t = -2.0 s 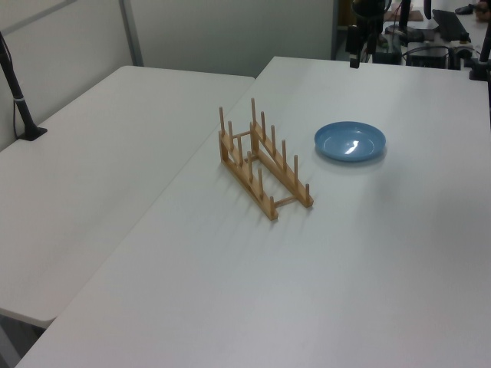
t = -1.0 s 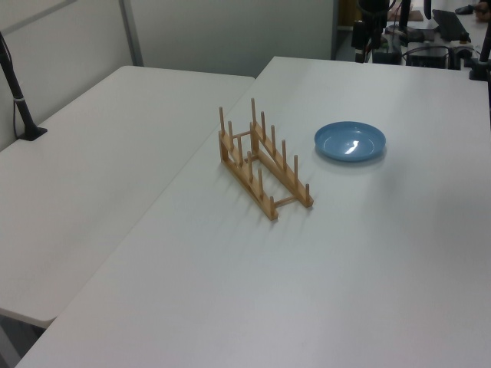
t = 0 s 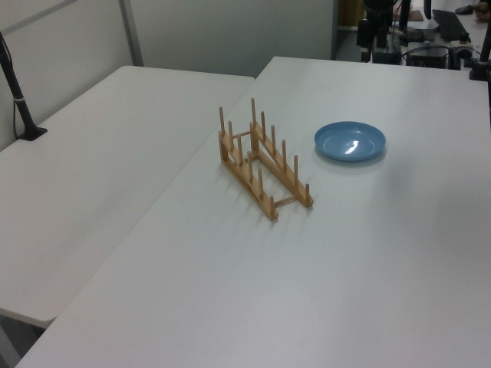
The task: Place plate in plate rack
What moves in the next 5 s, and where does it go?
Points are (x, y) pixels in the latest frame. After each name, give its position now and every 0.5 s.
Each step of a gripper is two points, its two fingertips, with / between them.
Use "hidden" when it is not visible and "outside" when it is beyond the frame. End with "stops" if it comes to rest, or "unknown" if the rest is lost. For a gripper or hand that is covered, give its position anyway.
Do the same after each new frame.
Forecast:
gripper: (380, 48)/(366, 61) (380, 51)/(366, 64) (380, 51)/(366, 65) (380, 52)/(366, 65) (373, 53)/(359, 66) (376, 70)/(364, 81) (377, 89)/(369, 100) (362, 109)/(356, 121) (358, 118)/(354, 126) (357, 121)/(354, 127) (356, 127)/(354, 130)

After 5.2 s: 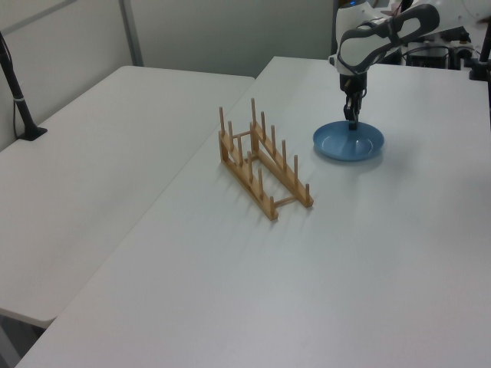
blue plate: (348, 140) (343, 134) (331, 84) (306, 62) (277, 62) (271, 81) (270, 104) (269, 122) (269, 125) (269, 124) (270, 138)
gripper: (355, 127)/(354, 129) (352, 116)/(351, 117) (343, 61)/(342, 61) (319, 19)/(319, 20) (288, 26)/(287, 28) (278, 43)/(278, 45) (273, 66)/(274, 68) (270, 82)/(270, 85) (269, 85)/(269, 87) (268, 83)/(268, 85) (266, 93)/(267, 97)

